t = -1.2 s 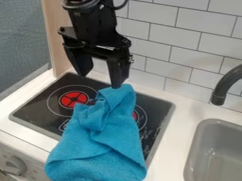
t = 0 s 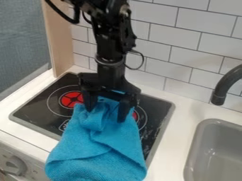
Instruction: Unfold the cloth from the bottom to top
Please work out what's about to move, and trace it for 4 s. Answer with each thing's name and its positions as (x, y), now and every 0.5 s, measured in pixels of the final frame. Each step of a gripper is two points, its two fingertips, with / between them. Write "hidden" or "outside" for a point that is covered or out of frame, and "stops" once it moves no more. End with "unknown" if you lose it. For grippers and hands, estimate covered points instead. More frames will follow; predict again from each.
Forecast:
blue cloth: (100, 140) (100, 140) (101, 140) (101, 139) (99, 135) (99, 134) stops
black gripper: (90, 111)/(121, 122) (100, 114)/(118, 120) (108, 115)/(116, 117) (97, 99)/(103, 100) (87, 82)/(94, 84) (86, 75)/(93, 77) (84, 72)/(92, 74) (79, 74)/(92, 77) (73, 76)/(93, 80)

